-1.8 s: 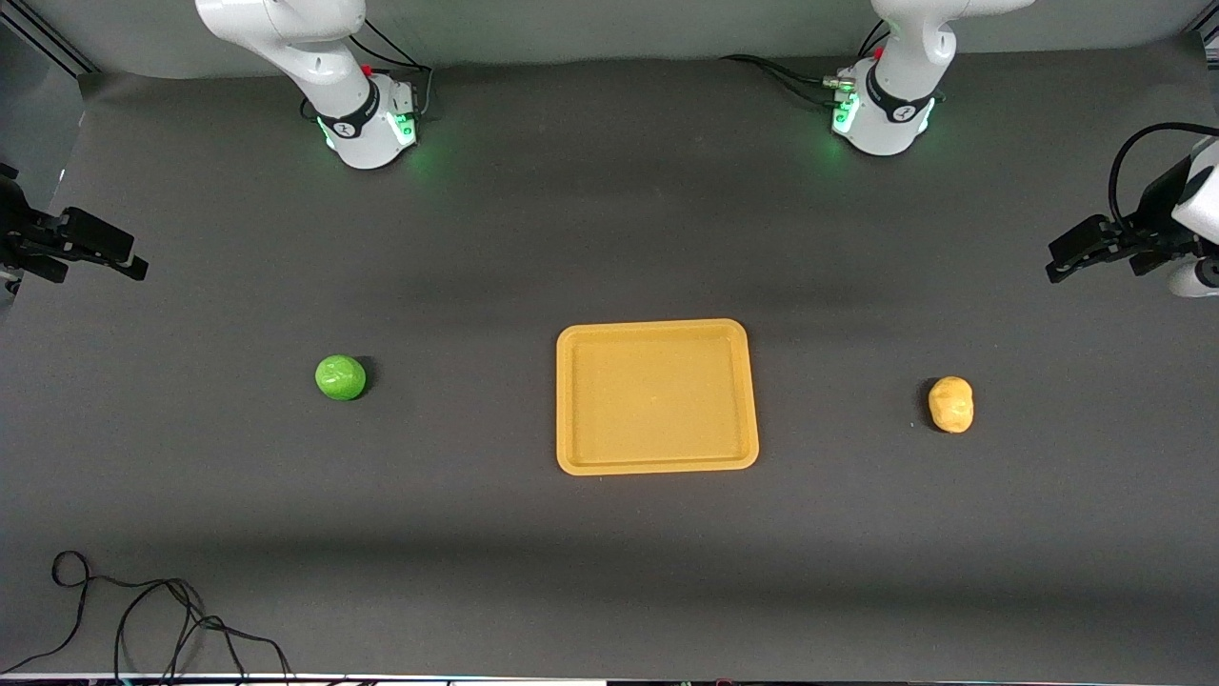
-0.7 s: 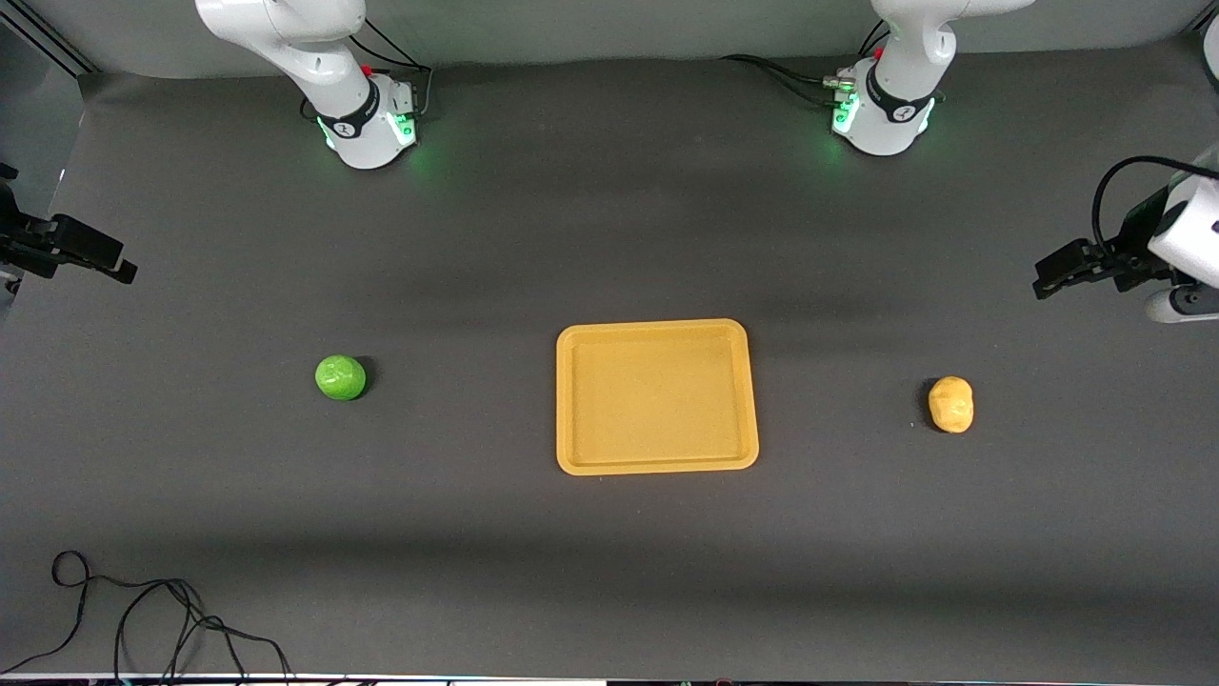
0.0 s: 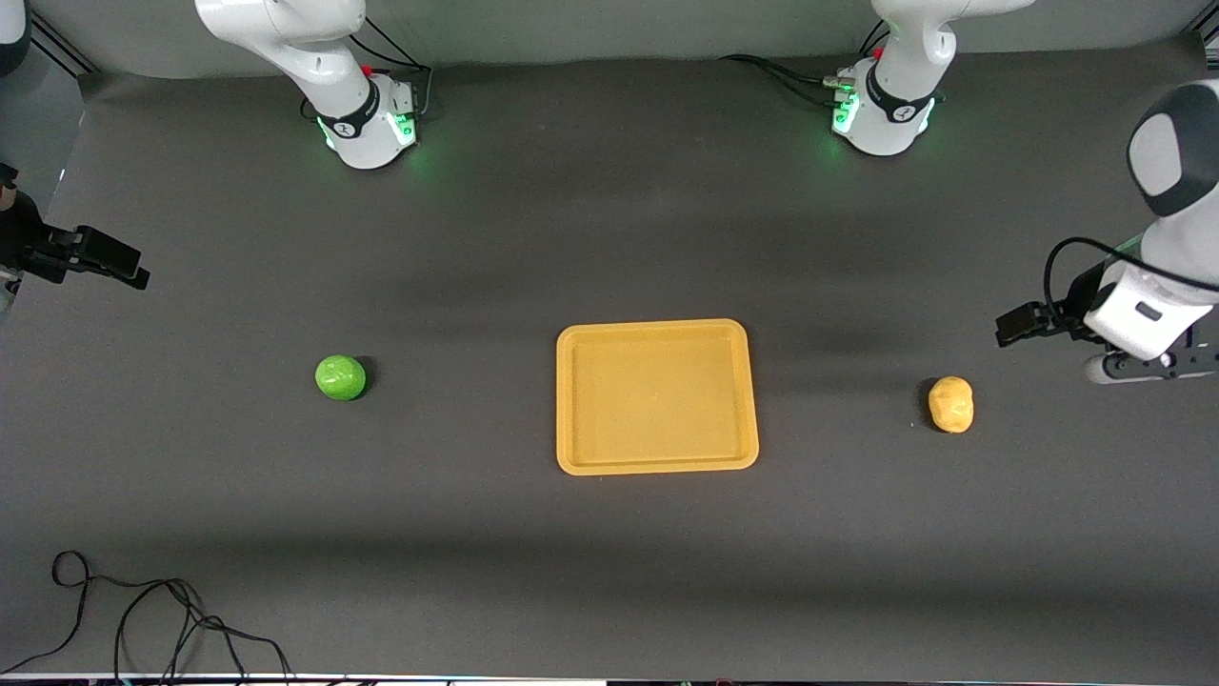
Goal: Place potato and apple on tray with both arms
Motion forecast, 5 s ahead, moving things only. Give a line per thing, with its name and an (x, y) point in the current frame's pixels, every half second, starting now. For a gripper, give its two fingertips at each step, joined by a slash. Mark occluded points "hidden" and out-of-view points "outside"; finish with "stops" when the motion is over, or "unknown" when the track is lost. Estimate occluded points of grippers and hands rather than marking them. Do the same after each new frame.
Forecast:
green apple: (341, 377) (341, 377) (341, 377) (341, 377) (341, 377) (341, 377) (341, 377) (334, 379) (338, 386) (422, 394) (514, 401)
yellow potato: (950, 404) (950, 404) (953, 404) (956, 404) (945, 398) (926, 389) hidden hidden hidden hidden hidden
robot's left gripper: (1004, 340)/(1071, 333) (981, 377)/(1043, 371) (942, 408)/(996, 403) (939, 403)/(982, 399) (943, 407)/(980, 404) (868, 381)/(909, 372) (740, 360)/(779, 348) (707, 378)/(742, 367) (707, 382)/(741, 371) (701, 387)/(745, 374) (735, 405)/(788, 390)
robot's right gripper: (68, 277)/(144, 283) (90, 286)/(163, 291) (161, 337)/(226, 339) (237, 362)/(294, 363) (282, 371)/(333, 371) (311, 374)/(359, 373) (315, 378)/(362, 377) (319, 381)/(359, 380) (314, 384)/(360, 384) (406, 405)/(453, 408) (495, 406)/(542, 410)

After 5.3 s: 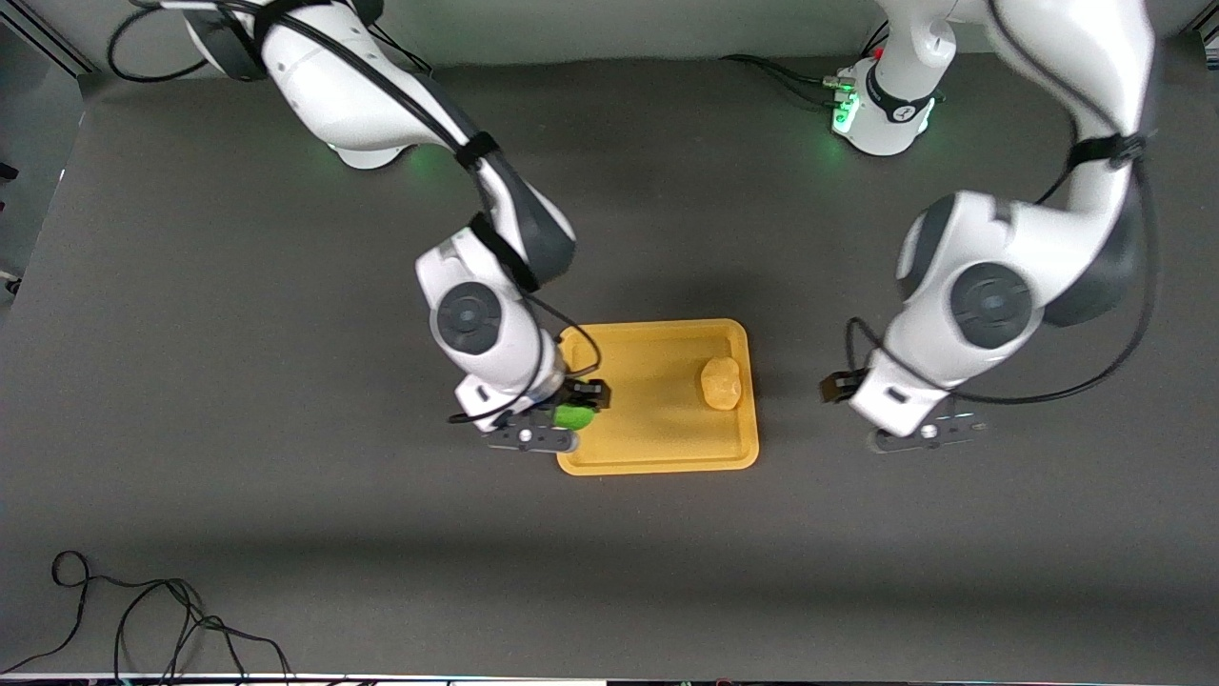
green apple: (573, 406) (623, 403) (634, 398) stops
robot's left gripper: (835, 396)/(898, 386) (922, 349)/(994, 342) (1014, 325)/(1091, 313) (1027, 302)/(1104, 293) (1042, 291)/(1121, 282) (1035, 290)/(1114, 281) (1037, 289)/(1117, 281) (1039, 289)/(1118, 280) (1045, 287)/(1125, 278) stops
robot's right gripper: (546, 403)/(593, 407) (602, 403)/(645, 406) (612, 399)/(654, 402) (609, 397)/(651, 400) (610, 396)/(651, 399) (613, 390)/(662, 393) (603, 393)/(657, 397) (453, 379)/(515, 381) (270, 331)/(334, 337) (98, 278)/(166, 287) (60, 269)/(134, 273)

